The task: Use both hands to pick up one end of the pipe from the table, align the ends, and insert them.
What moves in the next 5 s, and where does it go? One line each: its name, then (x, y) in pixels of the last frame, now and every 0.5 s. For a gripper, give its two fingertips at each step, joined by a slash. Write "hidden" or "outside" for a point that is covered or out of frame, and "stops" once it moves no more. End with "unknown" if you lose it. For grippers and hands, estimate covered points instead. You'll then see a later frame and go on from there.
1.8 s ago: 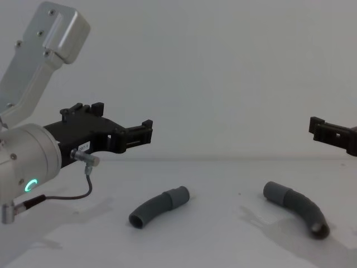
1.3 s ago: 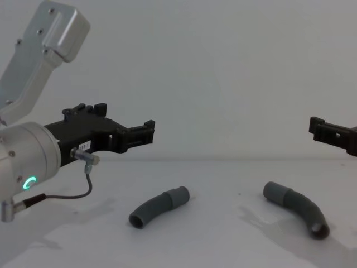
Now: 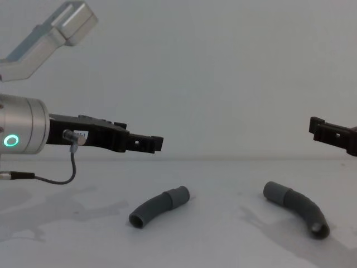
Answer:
robot's left gripper: (126, 127)/(160, 142) (130, 136)/(165, 150) (134, 147)/(168, 164) (139, 157)/(171, 176) (144, 164)/(176, 184) (148, 172)/(181, 191) (150, 179)/(184, 197) (149, 183)/(183, 201) (148, 186)/(182, 204) (153, 189)/(178, 203) (159, 193)/(171, 199)

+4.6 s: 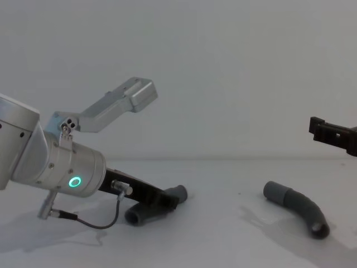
robot's right gripper: (313, 124)/outside (313, 124)/outside (312, 124)/outside (297, 148)/(342, 134) (295, 171)/(337, 159) (289, 181)/(330, 172) (283, 195)/(322, 187) (276, 204)/(316, 196) (276, 209)/(315, 200) (283, 208)/(308, 203) (291, 206)/(302, 204)

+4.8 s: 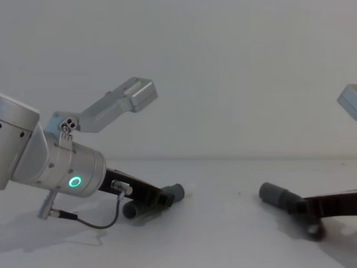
gray hose with white connector: (156, 201) (156, 201) (157, 197) (163, 162) (169, 132) (171, 132) (172, 132) (172, 131) (172, 130) (168, 129) (167, 130)
gray hose with socket cuff: (295, 207) (296, 208) (297, 200) (299, 173) (303, 156) (305, 151) (303, 147) (296, 146) (292, 146) (289, 143) (284, 135)
robot's left gripper: (159, 193)/(171, 199) (159, 193)/(171, 199) (160, 189)/(172, 196) (167, 154)/(178, 162) (174, 124)/(183, 134) (175, 118)/(181, 130) (172, 124)/(175, 138) (174, 121)/(177, 136) stops
robot's right gripper: (289, 207)/(303, 204) (291, 207)/(302, 204) (291, 199)/(302, 197) (291, 168)/(302, 165) (297, 155)/(305, 149) (302, 153)/(308, 146) (297, 146)/(302, 137) (287, 148)/(291, 138) (282, 147)/(286, 138) (279, 145)/(283, 136) (274, 137)/(278, 128)

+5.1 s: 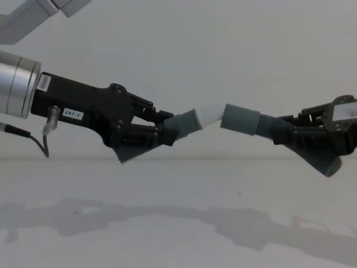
gray hose with white connector: (167, 131) (166, 131) (165, 132) (164, 134) (162, 136) (158, 141) (158, 143) (160, 144) (163, 143) (166, 143) (169, 145)
gray hose with socket cuff: (282, 133) (281, 131) (283, 134) (286, 140) (286, 143) (286, 143) (284, 143) (282, 146) (281, 147) (280, 145) (279, 143)
robot's left gripper: (174, 120)/(176, 134) (172, 121)/(175, 135) (170, 122)/(172, 136) (169, 124)/(171, 139) (168, 127)/(169, 142) (163, 133)/(164, 148) (164, 135)/(165, 150) (166, 136)/(167, 151) (168, 135)/(170, 150) (172, 135)/(173, 150) (174, 137)/(175, 152)
robot's right gripper: (273, 135)/(277, 126) (272, 133)/(276, 124) (274, 136)/(278, 126) (276, 142)/(280, 132) (276, 146)/(279, 136) (275, 146)/(278, 136) (273, 146)/(277, 136) (272, 149)/(276, 138) (271, 150)/(274, 140) (269, 149)/(273, 138) (268, 146)/(272, 136)

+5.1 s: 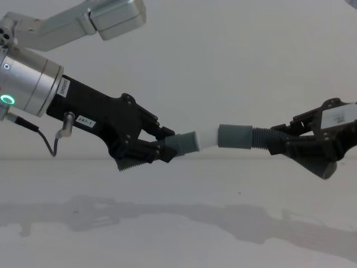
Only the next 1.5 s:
gray hose with white connector: (169, 146) (170, 147) (173, 144) (175, 142)
robot's left gripper: (174, 138)/(175, 153) (176, 139)/(176, 154) (180, 135)/(181, 150) (182, 133)/(183, 148)

